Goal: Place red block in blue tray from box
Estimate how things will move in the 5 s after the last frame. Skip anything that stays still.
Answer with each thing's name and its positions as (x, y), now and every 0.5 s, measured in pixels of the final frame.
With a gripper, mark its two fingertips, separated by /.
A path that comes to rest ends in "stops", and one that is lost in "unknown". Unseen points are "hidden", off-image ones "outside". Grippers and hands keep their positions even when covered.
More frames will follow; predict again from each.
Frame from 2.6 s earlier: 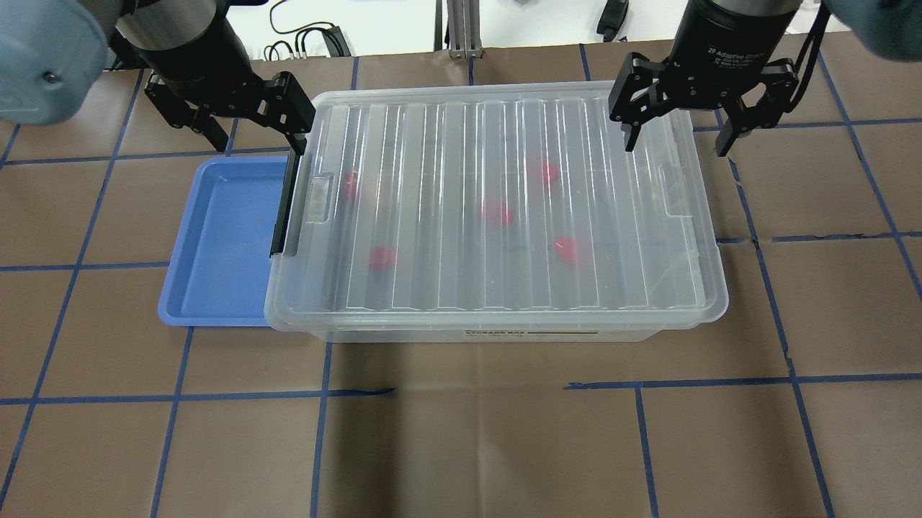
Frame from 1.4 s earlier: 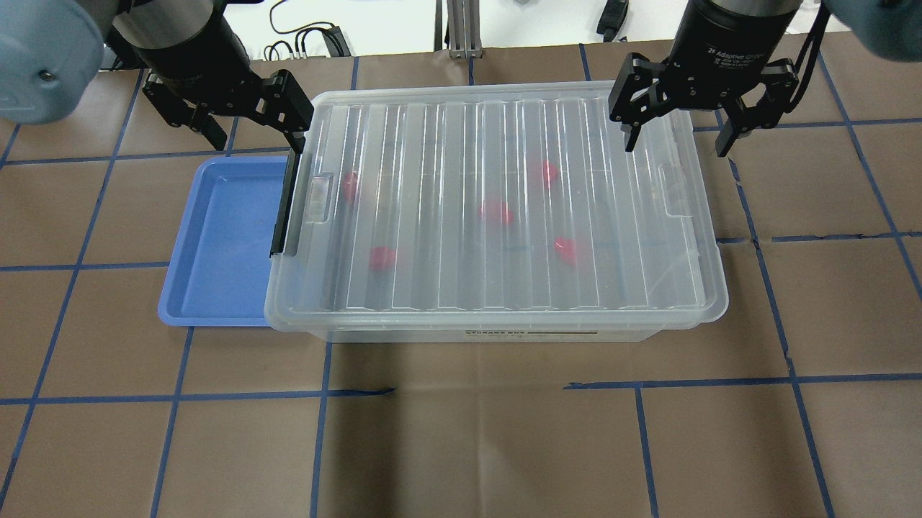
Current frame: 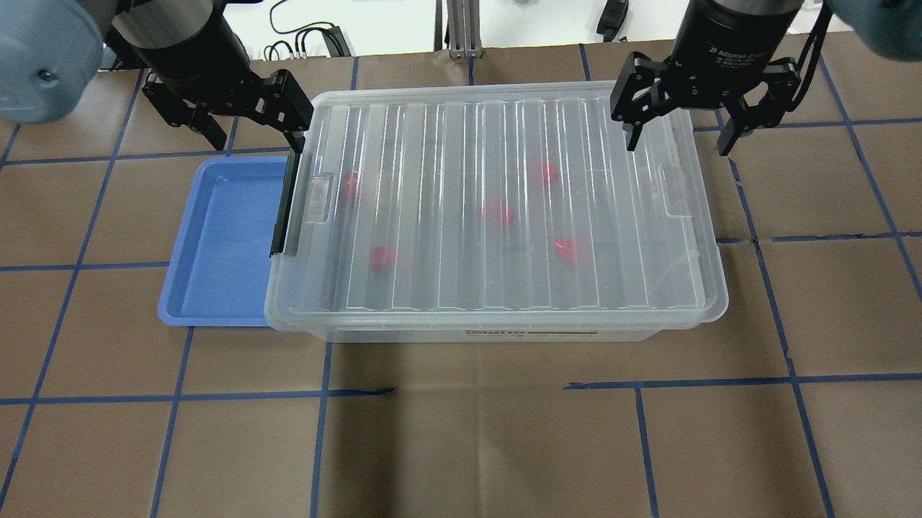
clear plastic box lid: (497, 206) (497, 206) (497, 206) (497, 206) (497, 206) (497, 206) (501, 205) (522, 204) (559, 204) (597, 203) (635, 203)
robot's left gripper: (227, 145)/(298, 147) (227, 145)/(298, 147) (227, 145)/(298, 147) (227, 145)/(298, 147) (227, 145)/(298, 147) (226, 145)/(298, 147) (226, 145)/(298, 147) (226, 145)/(298, 147) (227, 146)/(299, 149) (231, 143)/(297, 158) (251, 142)/(297, 179)
robot's right gripper: (632, 146)/(716, 151) (634, 145)/(718, 150) (677, 137)/(761, 142) (715, 155)/(793, 161) (697, 184)/(767, 185) (689, 203)/(753, 202) (695, 211)/(758, 210) (715, 217)/(777, 214) (751, 218)/(813, 214) (790, 217)/(854, 211) (830, 219)/(895, 212)

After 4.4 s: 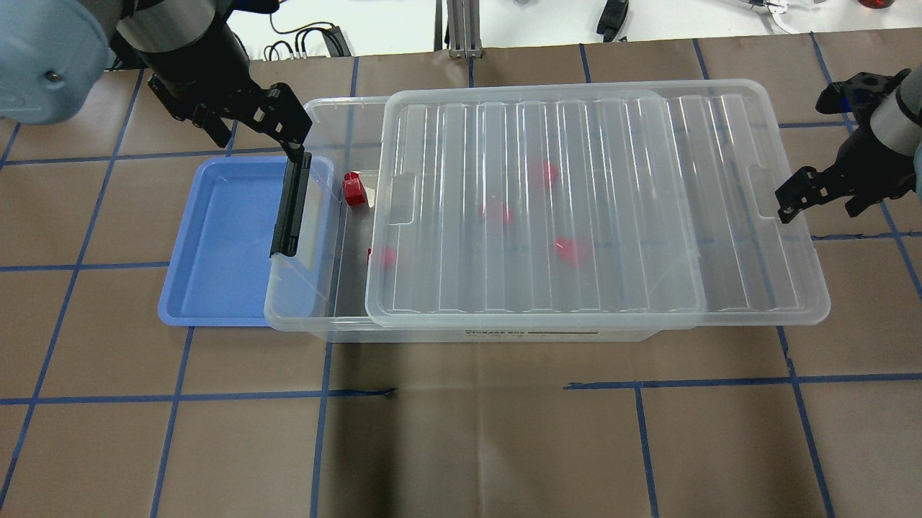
clear plastic box lid: (592, 203) (630, 203) (652, 203) (664, 202) (676, 202) stops
red block: (383, 259) (383, 259) (383, 259) (383, 259) (383, 259) (383, 259) (383, 259) (379, 252) (374, 243) (363, 232) (305, 200)
robot's left gripper: (230, 143)/(297, 156) (248, 142)/(297, 176) (287, 157)/(308, 207) (330, 177)/(329, 231) (352, 208)/(346, 260) (367, 229)/(361, 277) (374, 233)/(370, 276) (381, 243)/(377, 278) (378, 245)/(377, 263) (359, 226)/(358, 246) (297, 194)/(297, 216)
robot's right gripper: (785, 217)/(848, 212) (825, 218)/(890, 211) (859, 223)/outside (873, 218)/outside (885, 212)/outside (885, 207)/outside (831, 160)/(918, 165) (711, 130)/(796, 138) (629, 129)/(712, 136) stops

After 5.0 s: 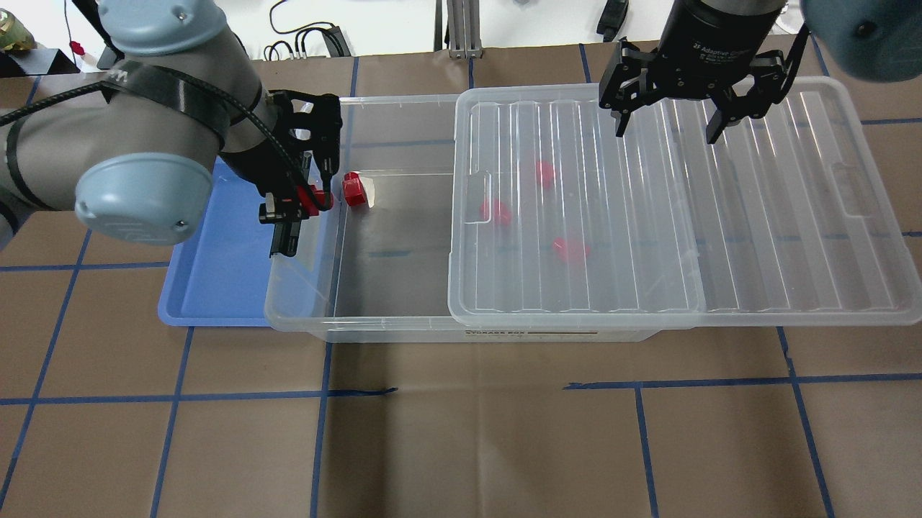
clear plastic box lid: (677, 201) (677, 201) (677, 201) (677, 201) (675, 201) (671, 201) (665, 201) (645, 201) (626, 200) (605, 201) (582, 203)
red block: (313, 200) (231, 197) (235, 198) (241, 219) (244, 232) (245, 239) stops
robot's left gripper: (306, 196)/(305, 217) (225, 192)/(224, 212) (227, 193)/(225, 212) (239, 210)/(236, 227) (243, 231)/(240, 247) (242, 220)/(238, 255) (224, 196)/(221, 238) (208, 167)/(211, 213) (242, 147)/(265, 195) (247, 148)/(292, 187) (232, 153)/(298, 170)
robot's right gripper: (623, 131)/(706, 138) (687, 122)/(769, 126) (823, 139)/(898, 139) (914, 162)/outside (919, 188)/outside (900, 205)/outside (878, 203)/outside (856, 198)/outside (841, 194)/(909, 195) (816, 195)/(883, 195) (794, 213)/(859, 215)

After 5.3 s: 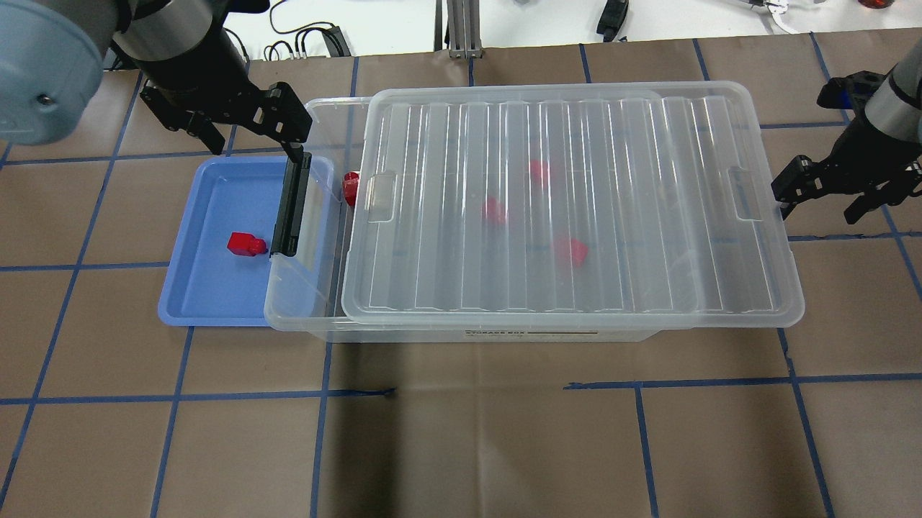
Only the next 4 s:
clear plastic box lid: (568, 204) (548, 204) (528, 205) (503, 206) (496, 206) stops
robot's right gripper: (781, 215)/(846, 219) (760, 216)/(823, 217) (740, 216)/(802, 217) (712, 217)/(773, 217) (713, 208)/(774, 208) (727, 159)/(795, 158) (665, 127)/(744, 128) (624, 145)/(704, 148) (627, 151)/(708, 154)

